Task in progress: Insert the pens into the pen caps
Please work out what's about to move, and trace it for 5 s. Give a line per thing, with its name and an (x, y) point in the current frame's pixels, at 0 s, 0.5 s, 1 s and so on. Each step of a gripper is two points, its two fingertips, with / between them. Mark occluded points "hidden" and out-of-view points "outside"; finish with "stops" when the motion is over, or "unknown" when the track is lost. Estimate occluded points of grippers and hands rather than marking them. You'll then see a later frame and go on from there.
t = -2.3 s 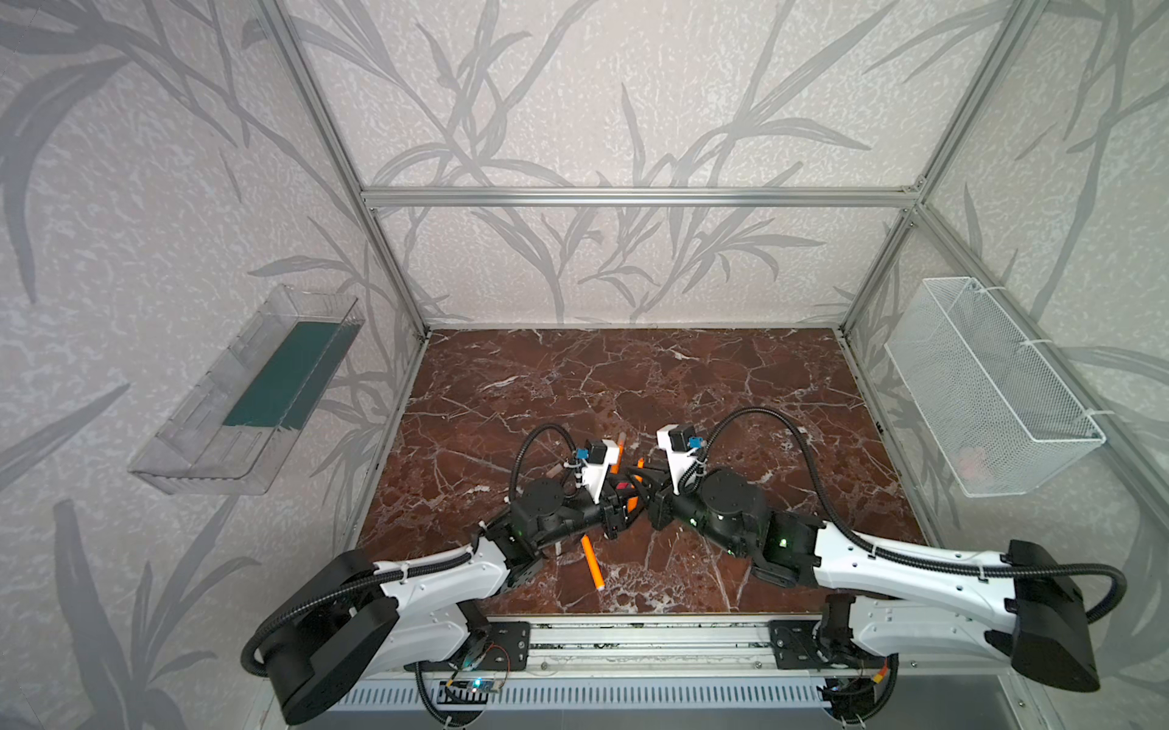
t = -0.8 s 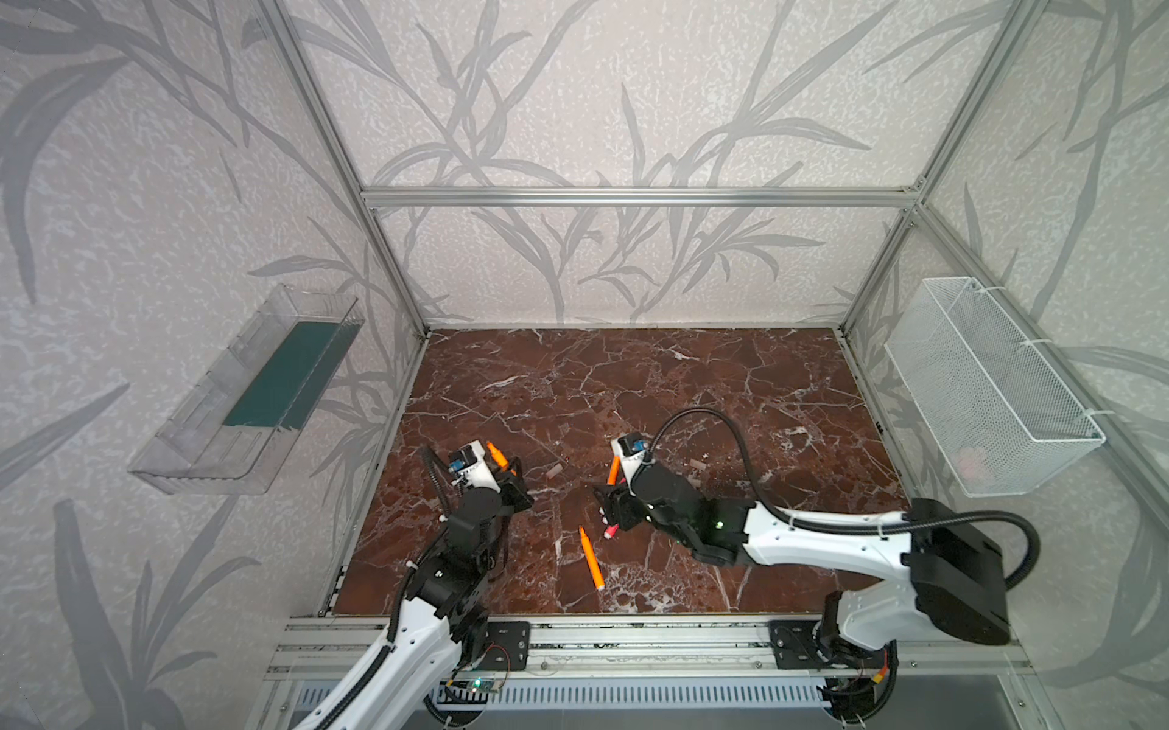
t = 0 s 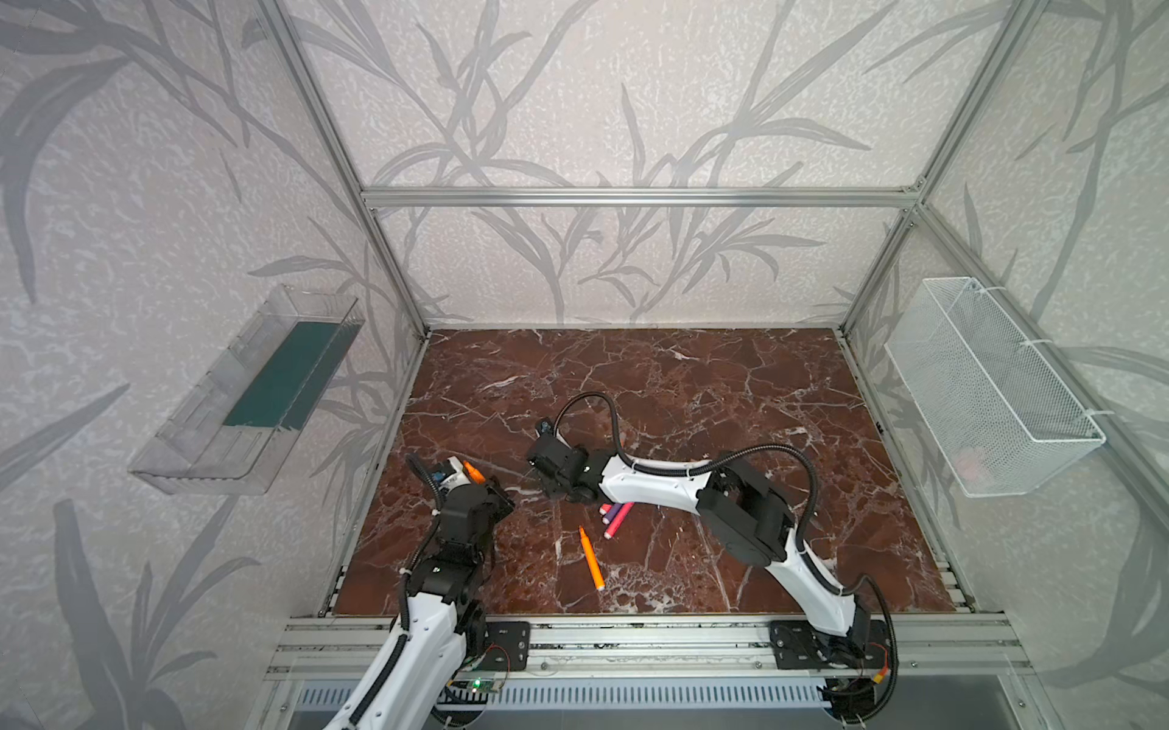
orange pen: (482, 484) (484, 482) (484, 482) (484, 481) (484, 480) (494, 479) (534, 482) (591, 490) (630, 496) (639, 493) (646, 490)
left gripper: (480, 487)/(495, 480) (482, 487)/(497, 478) (482, 487)/(497, 478) (482, 486)/(497, 477) (482, 485)/(497, 476) (492, 484)/(507, 476) (530, 485)/(547, 480) (586, 492)/(603, 493) (626, 498)/(643, 503) (635, 495)/(651, 501) (642, 492)/(659, 499)
right gripper: (532, 467)/(543, 456) (538, 467)/(549, 456) (546, 467)/(555, 458) (550, 457)/(558, 449) (553, 449)/(560, 442) (556, 448)/(563, 441) (598, 448)/(605, 441) (660, 450)/(667, 444) (680, 452)/(687, 444) (662, 447)/(669, 440) (646, 441)/(654, 434)

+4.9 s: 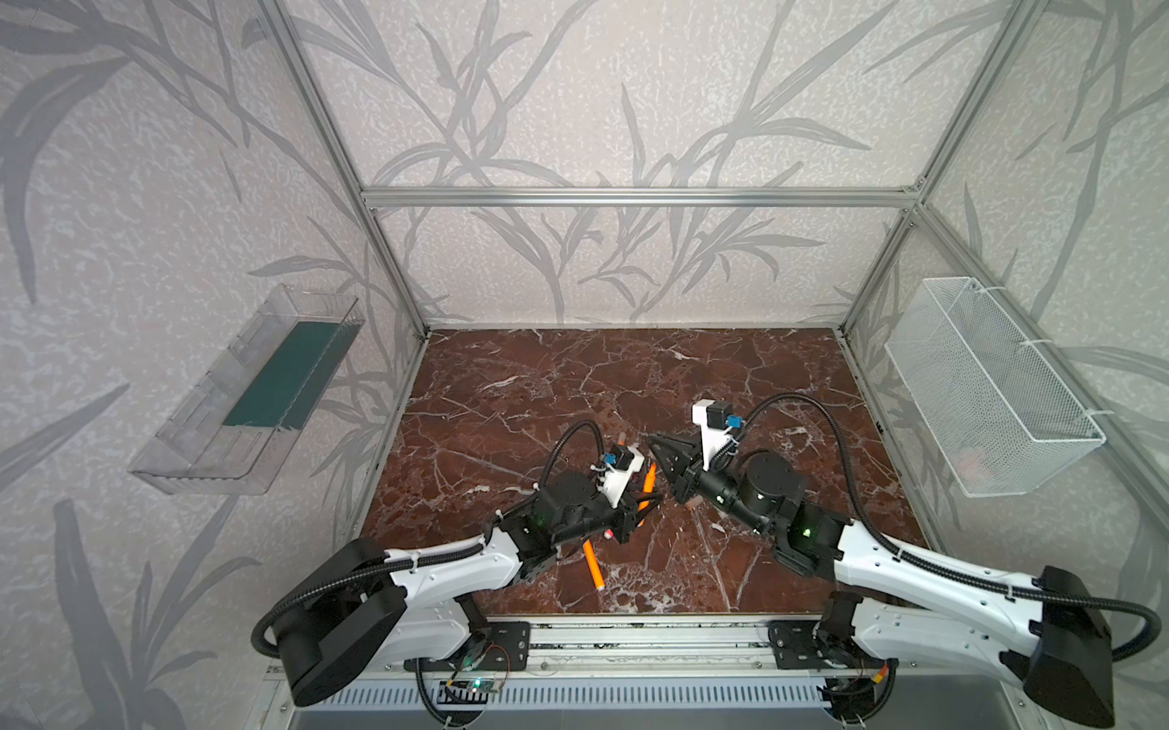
translucent pen cap: (650, 440) (646, 435) (641, 433) (643, 438) (642, 442) (641, 447) (645, 455) (648, 461) stops
right gripper: (648, 443)/(656, 436) (642, 439)/(650, 431) (638, 436)/(645, 429) (639, 440)/(646, 432) (638, 444)/(646, 437) (638, 449)/(645, 441) (642, 458)/(650, 451) (647, 469)/(655, 462) (651, 471)/(666, 464) (649, 455)/(665, 450) (635, 458)/(651, 452)

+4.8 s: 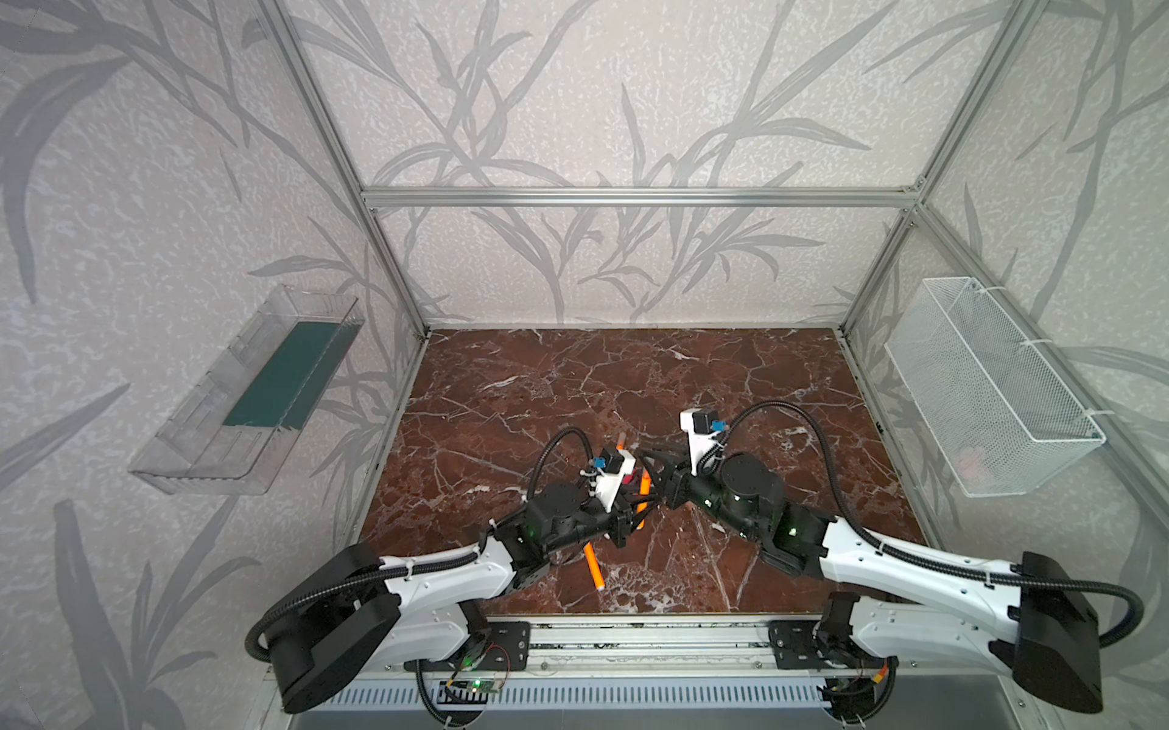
orange pen: (643, 496) (639, 500) (637, 506) (636, 509) (636, 506) (632, 504) (628, 507) (632, 520) (630, 513) (577, 464) (574, 471)
translucent pen cap: (647, 464) (645, 468) (645, 471) hidden hidden hidden hidden hidden hidden (577, 436) (574, 443)
left gripper: (637, 496)/(654, 500) (635, 500)/(650, 505) (632, 505)/(647, 511) (630, 508)/(645, 515) (630, 504)/(645, 513) (626, 504)/(640, 513) (623, 507)/(637, 516) (628, 518)/(641, 529) (626, 511)/(641, 520) (572, 467)/(588, 465) (568, 471)/(584, 471)
right gripper: (636, 456)/(652, 451) (634, 462)/(650, 456) (636, 470)/(649, 463) (641, 476)/(651, 469) (645, 474)/(654, 467) (641, 478)/(650, 471) (637, 484)/(647, 476) (639, 493)/(650, 485) (637, 485)/(650, 478) (650, 504)/(669, 506) (745, 443)/(758, 449)

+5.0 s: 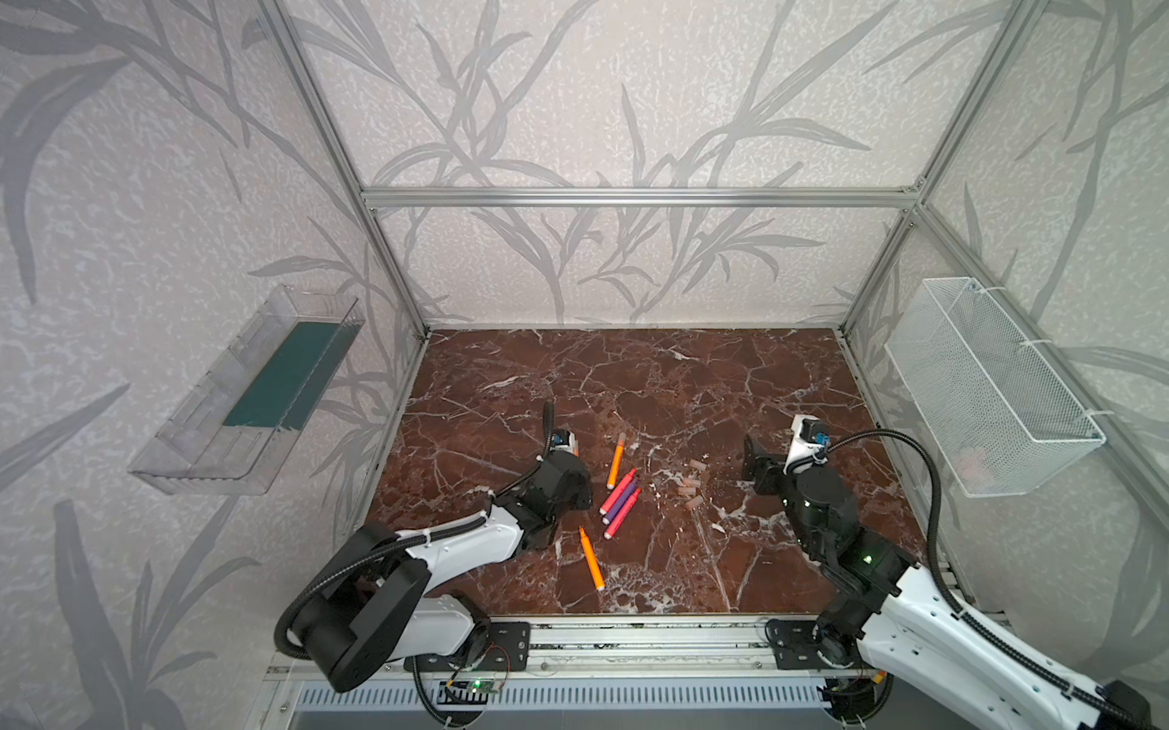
left gripper: (568, 471)/(584, 471) (579, 465)/(594, 465) (581, 469)/(597, 469) (577, 465)/(604, 465) (578, 475)/(604, 476) (609, 479)/(635, 487) (616, 475)/(642, 486) (618, 476)/(642, 486) (619, 478)/(641, 487) (625, 480)/(637, 485) (628, 473)/(641, 478)

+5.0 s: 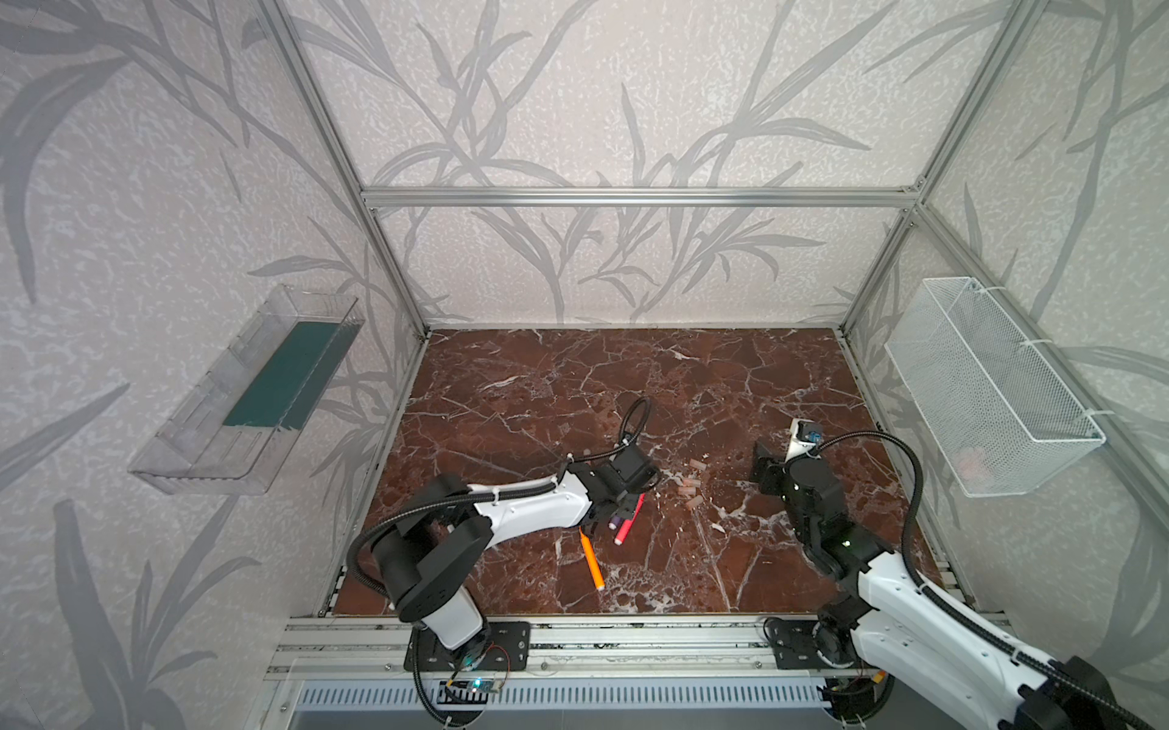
coral pink pen: hidden hidden (647, 467) (667, 472) (676, 484) (673, 485) (671, 487) (670, 486) (659, 466) (638, 453) (625, 443)
left gripper: (628, 473)/(641, 478) (624, 473)/(638, 477) (637, 473)/(652, 477) (656, 476)/(670, 483) (665, 484)/(678, 493) (663, 485)/(676, 494) (661, 487)/(674, 494) (661, 486)/(674, 493) (652, 471)/(666, 475) (631, 459)/(647, 459) (619, 447)/(636, 446)
right gripper: (753, 454)/(765, 453) (754, 454)/(766, 456) (735, 459)/(747, 461) (685, 477)/(698, 469) (679, 475)/(694, 465) (679, 476)/(692, 467) (678, 478)/(691, 469) (676, 478)/(689, 469) (668, 475)/(682, 467) (692, 501)/(707, 495) (695, 509)/(709, 503)

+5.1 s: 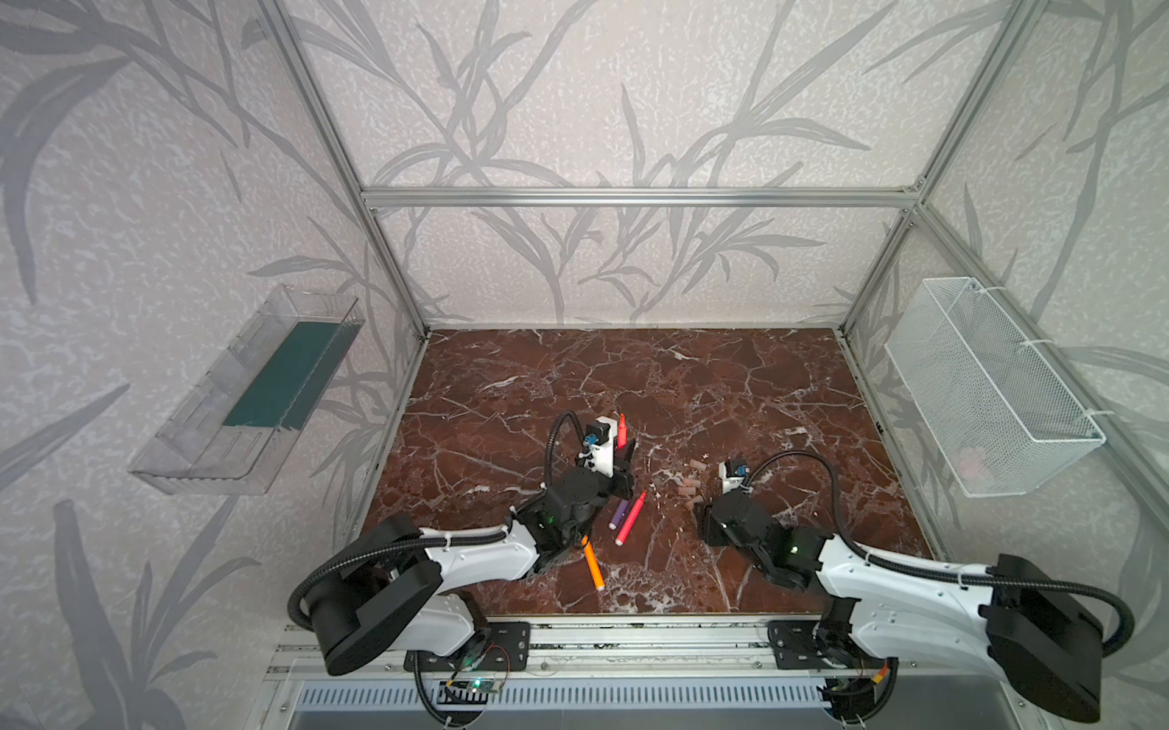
coral pink pen: (623, 442) (626, 441) (627, 444) (624, 446) (623, 447) (623, 447) (627, 452) (634, 461) (640, 468) stops
translucent pink pen cap: (689, 489) (689, 489) hidden hidden hidden hidden hidden hidden (712, 463) (679, 441) (663, 425)
left gripper: (617, 445)/(634, 443) (621, 445)/(637, 443) (621, 448)/(638, 446) (618, 450)/(635, 448) (617, 451)/(634, 449) (617, 451)/(634, 449) (621, 456)/(638, 455) (628, 464)/(645, 465) (634, 472)/(651, 473) stops
right gripper: (694, 509)/(709, 504) (684, 499)/(699, 492) (679, 493)/(695, 485) (677, 495)/(692, 485) (677, 493)/(689, 485) (677, 492)/(686, 485) (686, 486)/(695, 480) (704, 478)/(712, 472) (710, 466)/(718, 461) (676, 445)/(685, 438) (659, 429)/(669, 422)

